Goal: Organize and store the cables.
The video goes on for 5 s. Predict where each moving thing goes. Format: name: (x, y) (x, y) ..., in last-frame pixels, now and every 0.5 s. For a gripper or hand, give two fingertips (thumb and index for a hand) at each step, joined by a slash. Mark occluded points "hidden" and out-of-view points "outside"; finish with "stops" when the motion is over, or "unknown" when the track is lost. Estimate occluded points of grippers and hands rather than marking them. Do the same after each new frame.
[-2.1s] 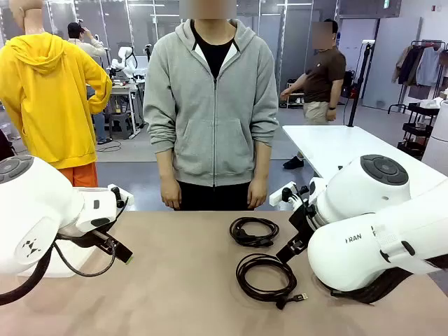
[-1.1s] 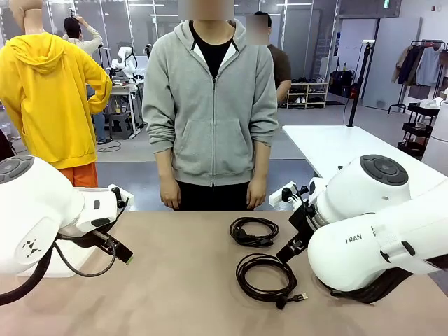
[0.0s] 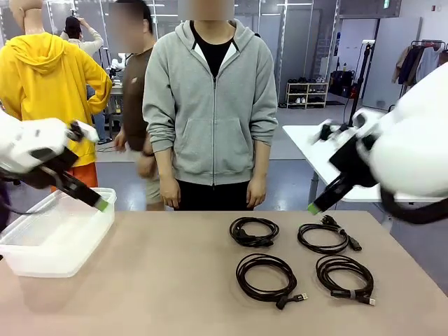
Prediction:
tightly coiled black power cable: (254, 232) (254, 232) (254, 232) (254, 232) (254, 232) (254, 232) (256, 228) (268, 203) (280, 179) (296, 157) (314, 136)
hand on the left: (180, 202)/(177, 208) (181, 201)/(178, 207) (183, 201)/(180, 207) (189, 200)/(186, 207) (206, 207)/(204, 214) (236, 225)/(235, 234) (262, 233)/(261, 243) (274, 199)/(270, 208) (285, 166)/(280, 174) (301, 148)/(300, 157) (318, 134)/(323, 144)
hand on the right: (247, 201)/(248, 207) (248, 201)/(249, 207) (250, 201)/(251, 207) (255, 201)/(257, 207) (263, 200)/(264, 206) (268, 197)/(268, 203) (273, 191)/(274, 197) (282, 175)/(289, 186) (291, 159)/(304, 175) (304, 145)/(316, 155) (318, 130)/(328, 132)
robot's left gripper: (107, 211)/(87, 197) (29, 177)/(8, 167) outside stops
robot's right gripper: (329, 194)/(309, 212) (390, 175)/(375, 191) (446, 174)/(431, 188) (447, 174)/(431, 188) (446, 174)/(431, 188) (446, 174)/(431, 188) (446, 174)/(431, 188) (446, 174)/(431, 188) (446, 174)/(431, 188) (414, 177)/(387, 185) (385, 187)/(355, 192)

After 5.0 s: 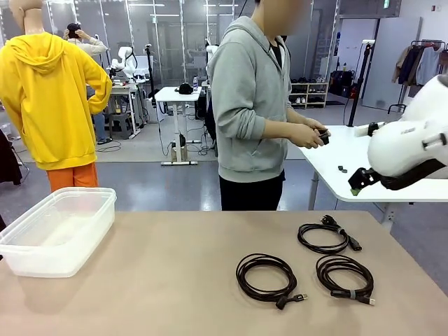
black power cable with gray tie: (328, 237) (328, 237) (328, 237) (328, 237) (328, 237) (328, 237) (328, 237) (328, 234) (326, 216) (328, 211) (323, 212)
tightly coiled black power cable: (314, 136) (300, 136) (300, 135) (299, 134) (298, 133) (299, 133) (300, 133) (309, 133) (314, 131) (312, 133) (310, 139)
hand on the left: (318, 134)/(323, 144) (308, 135)/(310, 143) (309, 132)/(311, 141) (312, 128)/(314, 135) (316, 124)/(318, 130) (317, 121)/(319, 128) (316, 120)/(318, 128) (335, 151)/(339, 162) (333, 157)/(337, 165) (335, 153)/(336, 161) (328, 129)/(332, 136)
hand on the right: (318, 130)/(328, 132) (310, 131)/(317, 138) (311, 129)/(320, 136) (311, 123)/(320, 130) (311, 117)/(319, 124) outside outside outside outside outside (315, 125)/(324, 129)
robot's right gripper: (385, 187)/(355, 192) (383, 192)/(353, 196) (378, 198)/(349, 203) (365, 221)/(340, 226) (363, 225)/(339, 229) (355, 228)/(335, 231) (350, 232)/(336, 234) (343, 232)/(339, 232) (344, 210)/(339, 211) (347, 206)/(342, 206) (341, 207)/(336, 207)

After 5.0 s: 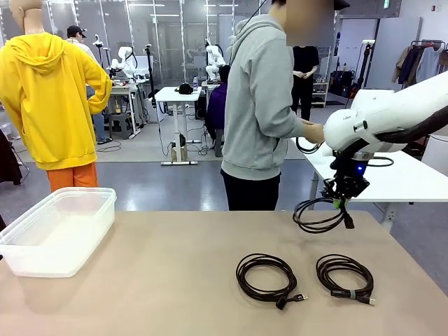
black power cable with gray tie: (323, 212) (282, 211) (234, 221) (200, 242) (186, 253) (188, 258) stops
tightly coiled black power cable: (310, 139) hidden hidden hidden hidden hidden hidden (285, 152) (283, 148) (278, 143) (278, 139)
hand on the left: (328, 129)/(332, 136) outside outside outside outside outside outside outside (291, 131)/(292, 138) (289, 123)/(294, 130) (290, 120)/(295, 127)
hand on the right: (315, 125)/(324, 129) outside outside (301, 121)/(308, 126) (299, 123)/(306, 128) (290, 126)/(298, 132) (281, 129)/(290, 135) outside (288, 126)/(298, 132) (287, 121)/(294, 126) (288, 118)/(296, 126)
robot's right gripper: (341, 207)/(336, 207) (303, 206)/(298, 206) (259, 216)/(254, 215) (217, 237)/(212, 236) (211, 245)/(199, 243) (215, 243)/(196, 240) (231, 222)/(202, 217) (289, 204)/(263, 202) (356, 192)/(338, 199) (385, 188)/(374, 197) (384, 188)/(373, 197)

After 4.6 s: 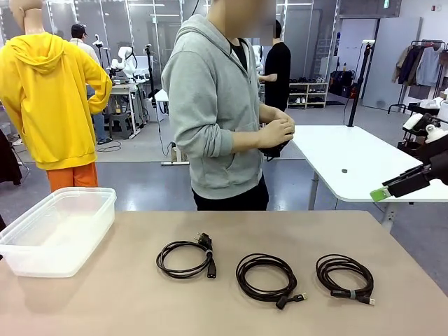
tightly coiled black power cable: (277, 142) (278, 138) (279, 135) (278, 135) (276, 136) (276, 135) (282, 130) (287, 128) (291, 126) (295, 130) (301, 136)
small gray cable tie: hidden hidden hidden hidden hidden (291, 126) (295, 120) (298, 112) (300, 105) (301, 102) hidden
hand on the left: (289, 122)/(294, 128) (290, 120)/(295, 127) (291, 119)/(296, 126) (293, 121)/(296, 128) (294, 123)/(294, 130) (293, 126)/(292, 135) (297, 121)/(296, 130) (303, 114)/(304, 123) (308, 108)/(312, 117) (312, 111)/(316, 121) (318, 120)/(320, 130)
hand on the right: (286, 120)/(293, 125) (289, 118)/(296, 127) (290, 117)/(298, 127) (288, 117)/(296, 124) (286, 117)/(296, 123) (284, 120)/(297, 125) (289, 116)/(301, 120) (296, 111)/(308, 115) (304, 106)/(314, 111) (310, 110)/(320, 117) (315, 118)/(325, 127)
robot's left gripper: outside outside (68, 164)/(46, 149) (171, 215)/(149, 198) (217, 239)/(193, 223) (215, 236)/(190, 221) (220, 244)/(191, 236) (224, 242)/(195, 238) (226, 240)/(197, 241) (223, 244)/(195, 249) (225, 250)/(198, 255)

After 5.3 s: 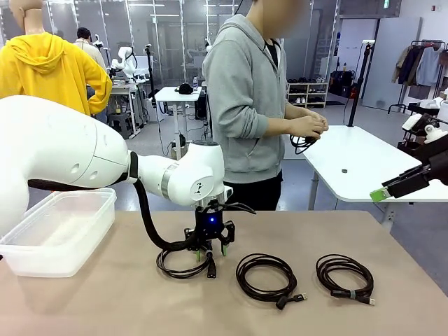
black power cable with gray tie: (188, 258) (188, 253) (187, 248) (187, 244) (176, 233) (166, 223) (141, 210) (68, 189) (36, 195) (45, 215) (50, 225)
tightly coiled black power cable: (305, 136) (306, 140) (306, 143) (307, 146) (302, 161) (297, 176) (298, 196) (321, 228) (323, 232) stops
small gray cable tie: hidden hidden hidden hidden hidden hidden (301, 199) (327, 241) stops
hand on the left: (321, 122)/(323, 130) (320, 129)/(323, 136) (318, 136)/(322, 142) (317, 143)/(322, 148) (304, 156)/(308, 164) (290, 169)/(295, 180) (268, 183)/(271, 195) (214, 199)/(213, 206) (188, 207)/(185, 215) (223, 217)/(218, 226) (271, 247)/(264, 257)
hand on the right: (318, 119)/(328, 127) (314, 126)/(322, 133) (310, 132)/(317, 139) (306, 139)/(312, 145) (302, 154)/(308, 159) (297, 169)/(305, 173) (295, 188)/(304, 191) (303, 211)/(313, 216) (303, 198)/(309, 205) (276, 177)/(277, 184) (279, 178)/(278, 186)
robot's left gripper: (222, 255)/(200, 259) (214, 258)/(205, 260) (210, 258)/(208, 258) (209, 237)/(204, 237) (205, 223)/(200, 223) (204, 226)/(198, 226) (164, 198)/(159, 197) (96, 180)/(90, 179) (60, 187)/(54, 186) (70, 207)/(65, 207) (77, 215)/(67, 216)

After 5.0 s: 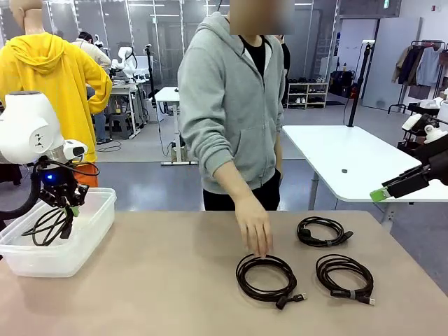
black power cable with gray tie: (50, 225) (55, 233) (59, 241) stops
coiled black USB cable: (268, 280) (263, 249) (258, 218) (266, 192) (302, 136) (290, 134) (277, 133) (271, 132) (274, 131) (278, 129) (281, 128)
hand on the left: (271, 247)/(264, 257) (269, 226)/(265, 234) (268, 204)/(265, 211) (277, 174)/(267, 177) (296, 124)/(293, 134) (279, 126)/(281, 137) (272, 126)/(277, 138) (271, 131)/(277, 139) (275, 131)/(279, 137) (281, 129)/(284, 135) (287, 129)/(284, 135)
hand on the right: (279, 178)/(278, 186) (287, 180)/(286, 187) (295, 181)/(293, 188) (300, 180)/(297, 186) (294, 154)/(293, 160) (300, 134)/(310, 145) (287, 128)/(298, 136) (279, 127)/(284, 136) (282, 126)/(285, 136) (286, 124)/(288, 134) (288, 123)/(291, 131)
robot's left gripper: (77, 215)/(67, 216) (83, 212)/(55, 214) (82, 203)/(51, 205) (82, 204)/(51, 206) (82, 204)/(51, 206) (82, 204)/(51, 206) (85, 190)/(57, 191) (61, 193)/(44, 188) (42, 210)/(29, 195) stops

